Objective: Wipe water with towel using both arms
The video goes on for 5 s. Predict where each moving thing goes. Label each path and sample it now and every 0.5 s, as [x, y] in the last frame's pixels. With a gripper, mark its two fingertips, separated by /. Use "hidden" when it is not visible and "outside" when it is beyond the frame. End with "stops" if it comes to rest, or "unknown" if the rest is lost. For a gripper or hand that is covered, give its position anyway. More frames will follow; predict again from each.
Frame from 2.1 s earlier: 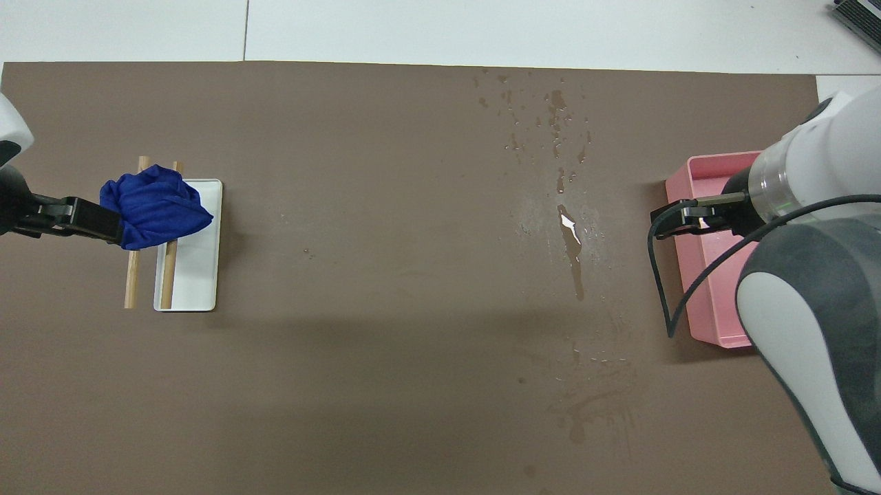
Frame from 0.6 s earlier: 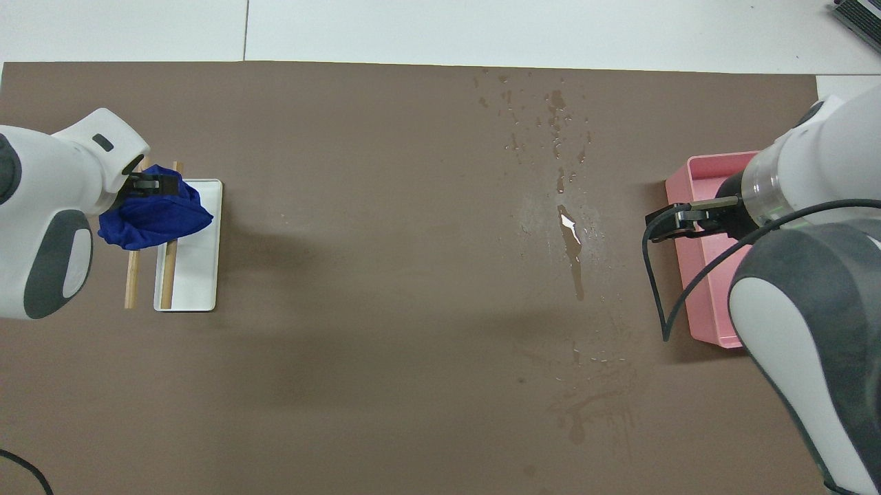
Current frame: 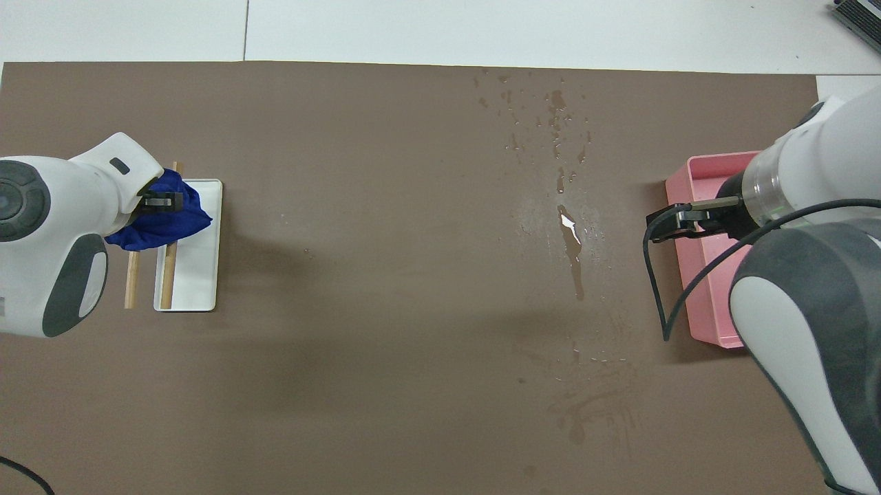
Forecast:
blue towel: [154, 209] [153, 209] [151, 210] [179, 207] [287, 194] [378, 216] [417, 225] [423, 235] [424, 237] [441, 255] [493, 298]
robot's left gripper: [163, 199]/[112, 199] [134, 197]/[124, 197] [127, 197]/[120, 198] [165, 177]/[161, 182] [264, 180]/[264, 187] [354, 210]/[354, 217] [396, 214]/[396, 221] [409, 232]/[409, 239] [412, 235]/[411, 242] [411, 216]/[406, 259] [336, 160]/[315, 225]
robot's right gripper: [727, 230]/[658, 234] [699, 243]/[634, 238] [665, 261]/[606, 235] [622, 271]/[578, 225] [532, 273]/[513, 207] [474, 257]/[481, 188] [424, 271]/[432, 204] [424, 260]/[428, 211] [426, 250]/[426, 218] [433, 265]/[427, 240] [508, 304]/[490, 291]

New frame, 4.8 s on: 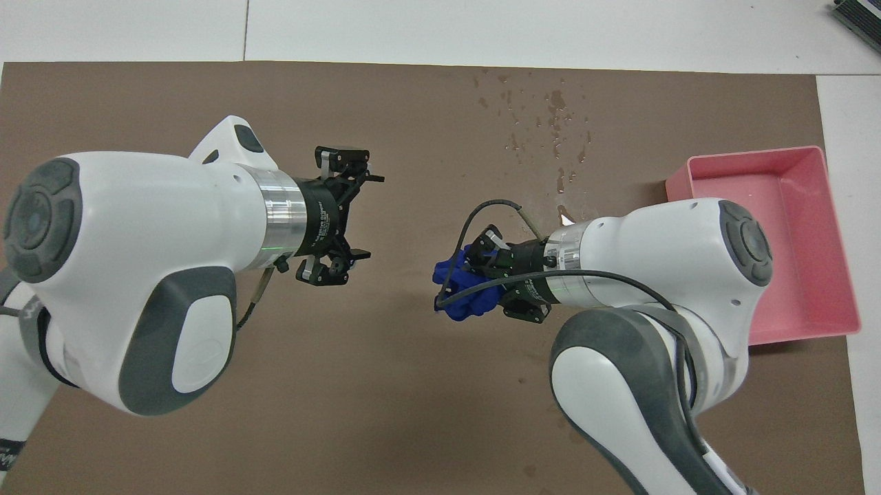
blue towel: [468, 285] [532, 319] [552, 358] [582, 385] [586, 391] [584, 373] [599, 311] [601, 261] [585, 217] [569, 185] [563, 180]
robot's left gripper: [373, 177]/[361, 246] [279, 170]/[232, 213] [185, 209]/[118, 219] [150, 239]/[73, 241] [157, 240]/[82, 241] [155, 230]/[80, 232] [154, 230]/[79, 232] [154, 230]/[78, 232] [161, 231]/[86, 231] [152, 231]/[76, 233] [149, 231]/[74, 233]
robot's right gripper: [476, 289]/[463, 270] [555, 323]/[533, 319] [564, 371]/[543, 369] [594, 386]/[573, 385] [598, 401]/[578, 400] [591, 366]/[572, 366] [624, 309]/[606, 311] [611, 262]/[594, 265] [594, 213]/[577, 216] [582, 176]/[564, 179] [574, 175]/[557, 178]

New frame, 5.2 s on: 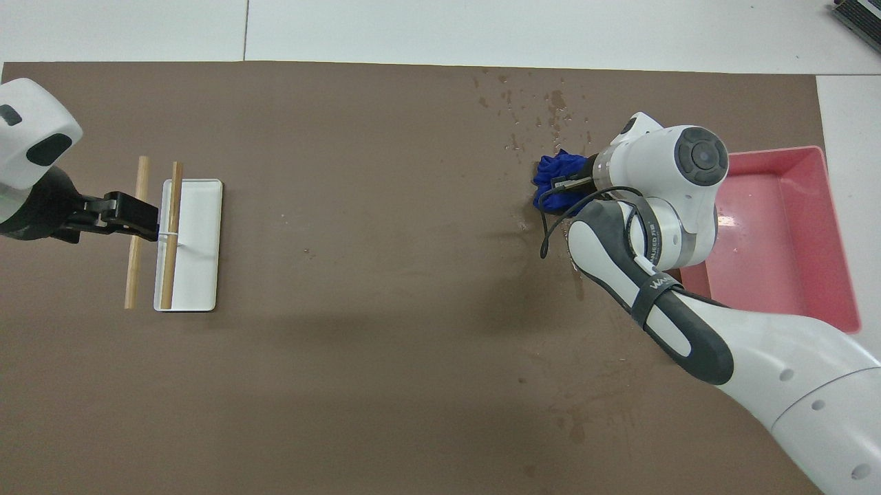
blue towel: [563, 182] [564, 225] [563, 280] [558, 323] [558, 313] [585, 234] [581, 195] [580, 183] [525, 204] [523, 231] [546, 243]
robot's right gripper: [575, 181]/[558, 185] [583, 228]/[567, 231] [582, 286]/[564, 288] [570, 335]/[552, 335] [575, 288]/[558, 289] [597, 230]/[580, 234] [593, 186]/[576, 190] [580, 178]/[563, 179] [531, 202]/[515, 197] [534, 239]/[518, 233] [560, 244]/[543, 246]

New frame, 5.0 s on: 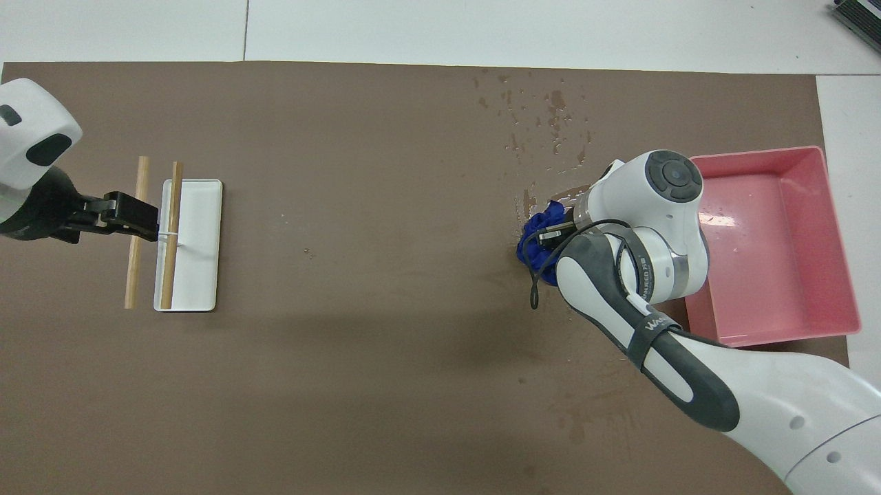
blue towel: [546, 243] [586, 215] [634, 198] [675, 186] [749, 193] [777, 209] [730, 235] stops
robot's right gripper: [562, 244]/[545, 246] [610, 205]/[595, 215] [652, 192]/[637, 204] [711, 180]/[692, 193] [823, 186]/[802, 201] [802, 201]/[781, 216] [818, 185]/[769, 223] [837, 176]/[776, 210] [858, 220]/[783, 254] [836, 232]/[756, 253] [834, 238]/[756, 247]

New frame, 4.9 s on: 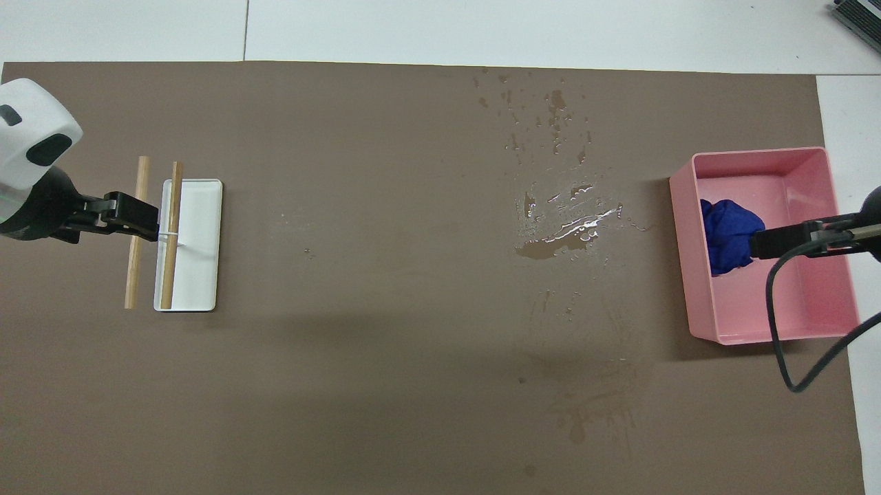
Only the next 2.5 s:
robot's right gripper: [836, 238]/[757, 247] [826, 208]/[750, 217] [816, 209]/[741, 218] [828, 216]/[753, 223] [829, 215]/[753, 223] [832, 210]/[756, 217]

